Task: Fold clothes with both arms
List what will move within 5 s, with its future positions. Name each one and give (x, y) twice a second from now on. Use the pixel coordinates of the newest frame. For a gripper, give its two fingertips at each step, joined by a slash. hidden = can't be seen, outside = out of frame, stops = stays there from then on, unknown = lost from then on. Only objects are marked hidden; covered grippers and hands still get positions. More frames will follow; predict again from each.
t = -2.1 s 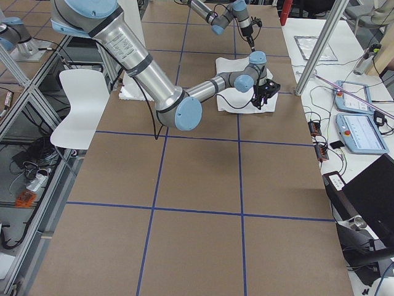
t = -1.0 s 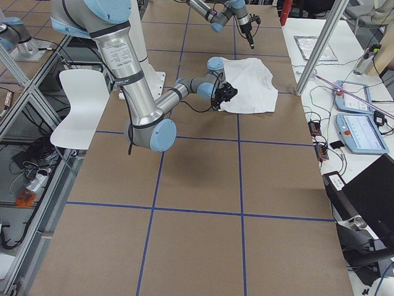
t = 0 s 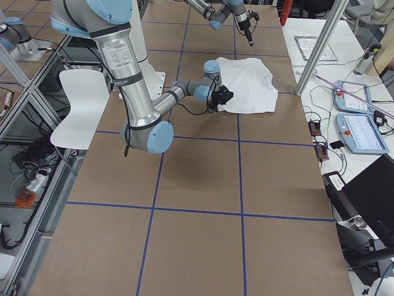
white shirt: (246, 86) (244, 87) (242, 88) (231, 92) (210, 98) (191, 104) (191, 104) (191, 104) (196, 101) (206, 96) (216, 90)
robot's left gripper: (251, 44)/(252, 46) (250, 43)/(251, 45) (250, 43)/(251, 45) (247, 43)/(247, 44) (231, 43)/(232, 43) (208, 58)/(211, 58) (199, 67)/(201, 68) (197, 70)/(199, 72) (197, 72)/(198, 72) (209, 66)/(210, 66) (238, 61)/(238, 62)
robot's right gripper: (224, 105)/(216, 111) (221, 107)/(219, 109) (221, 104)/(220, 104) (188, 100)/(187, 100) (148, 97)/(147, 97) (163, 90)/(153, 94) (200, 86)/(186, 93) (209, 89)/(195, 95) stops

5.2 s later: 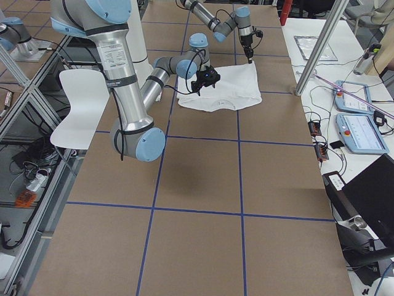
robot's left gripper: (249, 64)/(249, 64) (255, 62)/(257, 63) (251, 54)/(253, 55) (250, 52)/(251, 52) (249, 51)/(251, 52) (249, 51)/(250, 52) (248, 50)/(250, 51) (247, 49)/(249, 50) (238, 51)/(241, 51) (209, 57)/(212, 58) (189, 66)/(192, 67)
robot's right gripper: (213, 88)/(199, 95) (210, 88)/(197, 95) (195, 89)/(183, 96) (188, 90)/(177, 96) (188, 91)/(177, 97) (188, 93)/(176, 99) (185, 96)/(180, 98) (182, 96)/(182, 96) stops

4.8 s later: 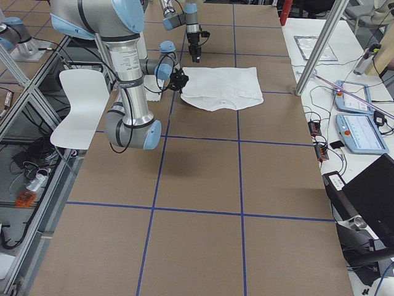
white shirt: (221, 88) (221, 88) (221, 88) (221, 88) (221, 88) (217, 88) (213, 89) (216, 91) (222, 92) (225, 91) (226, 91)
robot's left gripper: (194, 63)/(198, 64) (184, 68)/(187, 69) (181, 69)/(184, 71) (183, 70)/(184, 70) (183, 70)/(183, 70) (181, 65)/(181, 65) (177, 55)/(177, 55) (197, 54)/(197, 54) (220, 57)/(220, 57) (230, 61)/(231, 61) (237, 63)/(238, 63)
robot's right gripper: (181, 93)/(181, 94) (181, 93)/(181, 93) (181, 91)/(181, 91) (181, 91)/(181, 91) (181, 91)/(181, 91) (174, 89)/(174, 89) (173, 83)/(173, 83) (199, 81)/(199, 81) (223, 84)/(223, 84) (241, 84)/(241, 84) (245, 88)/(245, 88)

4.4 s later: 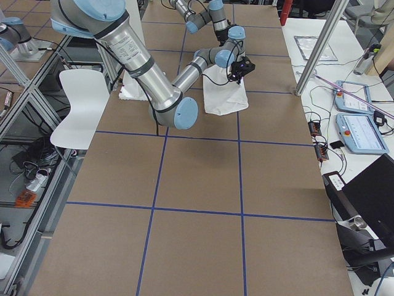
robot's left gripper: (229, 61)/(229, 61) (235, 63)/(236, 63) (247, 57)/(250, 59) (251, 51)/(253, 53) (246, 31)/(246, 33) (244, 4)/(242, 7) outside outside stops
robot's right gripper: (238, 84)/(238, 84) (244, 87)/(244, 88) (257, 92)/(251, 97) (265, 106)/(256, 115) (266, 132)/(260, 146) (254, 175)/(254, 195) (237, 187)/(238, 209) (234, 180)/(234, 202) (232, 179)/(232, 200) stops

